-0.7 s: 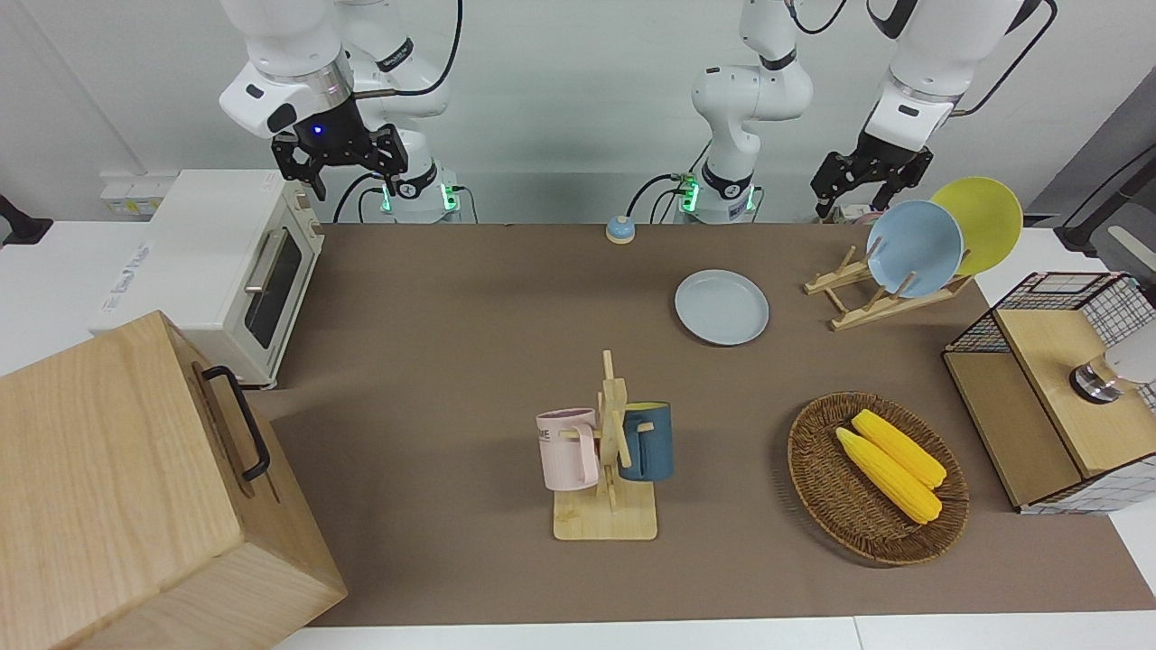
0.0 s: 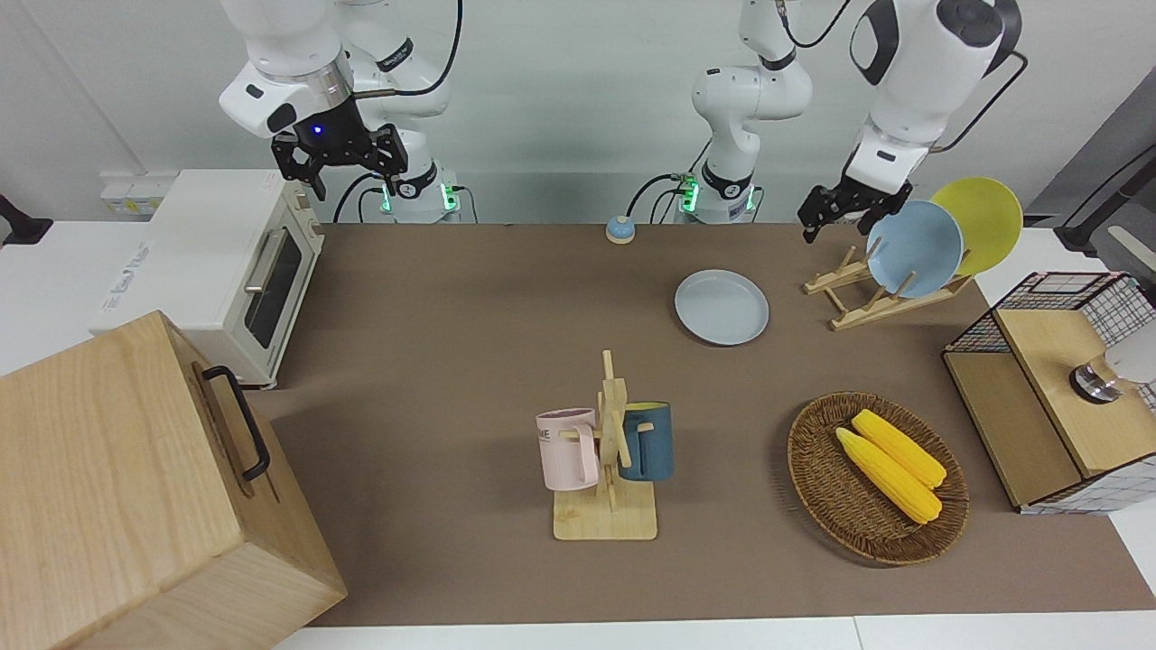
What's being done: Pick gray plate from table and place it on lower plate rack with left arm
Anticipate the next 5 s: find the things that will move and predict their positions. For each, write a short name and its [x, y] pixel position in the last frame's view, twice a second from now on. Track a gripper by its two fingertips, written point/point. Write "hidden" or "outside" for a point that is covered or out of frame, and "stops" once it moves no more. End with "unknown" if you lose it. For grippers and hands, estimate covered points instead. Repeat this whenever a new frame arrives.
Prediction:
gray plate: [721, 307] [721, 307] [721, 307] [722, 308] [724, 313] [733, 312] [783, 288] [861, 249] [879, 252] [872, 265] [862, 271]
robot's left gripper: [811, 236]/[861, 228] [779, 281]/[824, 274] [757, 298]/[798, 291] [748, 303]/[782, 296] [755, 305]/[764, 303] [769, 303]/[770, 303] [832, 263]/[833, 262] [905, 217]/[907, 216] [922, 208]/[923, 207] [900, 227]/[901, 226] [879, 240]/[896, 224]

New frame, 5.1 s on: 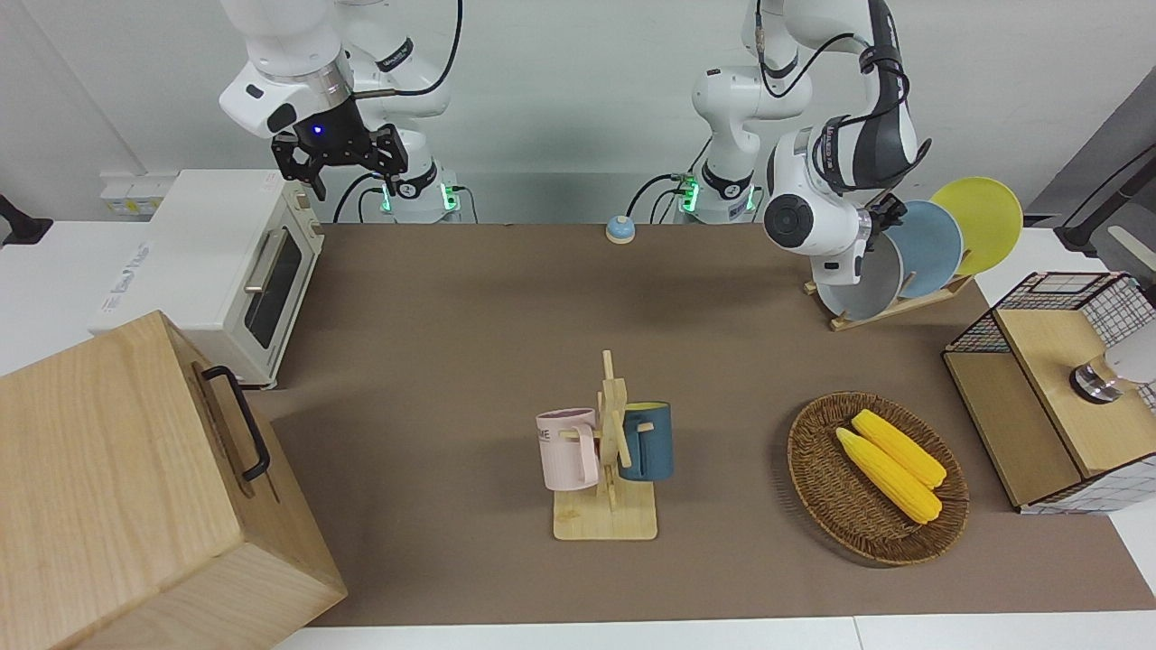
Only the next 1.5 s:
robot's left gripper: [871, 245]/[897, 220] [826, 254]/[865, 218] [809, 225]/[856, 199] [821, 191]/[876, 183]

